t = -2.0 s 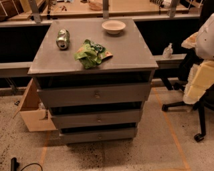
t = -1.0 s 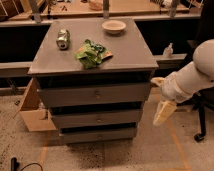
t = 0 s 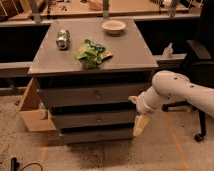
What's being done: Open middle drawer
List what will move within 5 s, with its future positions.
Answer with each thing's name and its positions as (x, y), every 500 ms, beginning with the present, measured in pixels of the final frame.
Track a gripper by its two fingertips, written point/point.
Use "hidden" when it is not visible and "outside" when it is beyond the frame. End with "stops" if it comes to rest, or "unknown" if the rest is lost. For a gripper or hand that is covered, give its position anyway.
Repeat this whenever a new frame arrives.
gray wooden drawer: (97, 116) (97, 116) (97, 116) (97, 116) (97, 116) (97, 116) (97, 116) (97, 116) (97, 116) (97, 118) (98, 121)
gripper: (129, 98)/(135, 135) (125, 104)/(131, 139) (122, 108)/(128, 142) (121, 110)/(127, 143) (120, 110)/(126, 143) (120, 108)/(126, 140) (121, 107)/(126, 137) (120, 109)/(123, 131) (120, 109)/(120, 123) (120, 112)/(120, 120) (120, 117)/(120, 122)

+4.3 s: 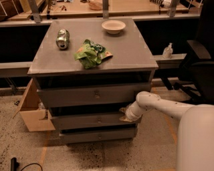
gray wooden drawer: (97, 117) (98, 120) (98, 121) stops
gripper: (120, 110)/(120, 119) (120, 115)/(120, 121) (119, 117)/(120, 122) (119, 117)/(120, 123) (117, 116)/(119, 128) (118, 109)/(122, 139) (120, 109)/(124, 141) (121, 110)/(125, 140) (120, 113)/(123, 136) (119, 116)/(120, 131) (119, 120)/(119, 126)

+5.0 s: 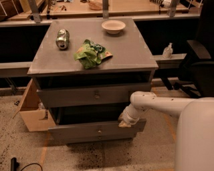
gripper: (119, 120)/(119, 126) (118, 125)/(119, 130) (118, 126)/(119, 131) (118, 126)/(118, 131) (117, 126)/(118, 136) (119, 122)/(121, 134) (121, 122)/(122, 130) (122, 122)/(123, 124) (121, 122)/(122, 123) (120, 123)/(120, 125) (118, 124)/(119, 126)

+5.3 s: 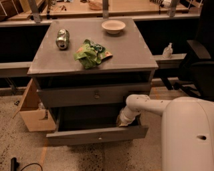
gray wooden drawer: (98, 125) (98, 126) (98, 127) (98, 128) (98, 130) (98, 131) (99, 133) stops
gripper: (117, 125)/(118, 127) (115, 127)/(116, 129) (115, 127)/(116, 129) (115, 130)/(116, 132) (115, 133)/(116, 135) (115, 135)/(116, 137) (115, 138)/(116, 140) (115, 140)/(116, 142) (115, 141)/(116, 143) (116, 139)/(117, 141) (115, 135)/(116, 137)

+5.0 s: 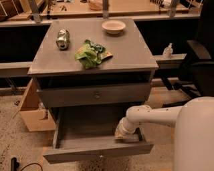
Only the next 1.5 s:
gripper: (115, 135)/(116, 137) (120, 129)/(120, 130) (126, 123)/(127, 125) (131, 119)/(131, 121)

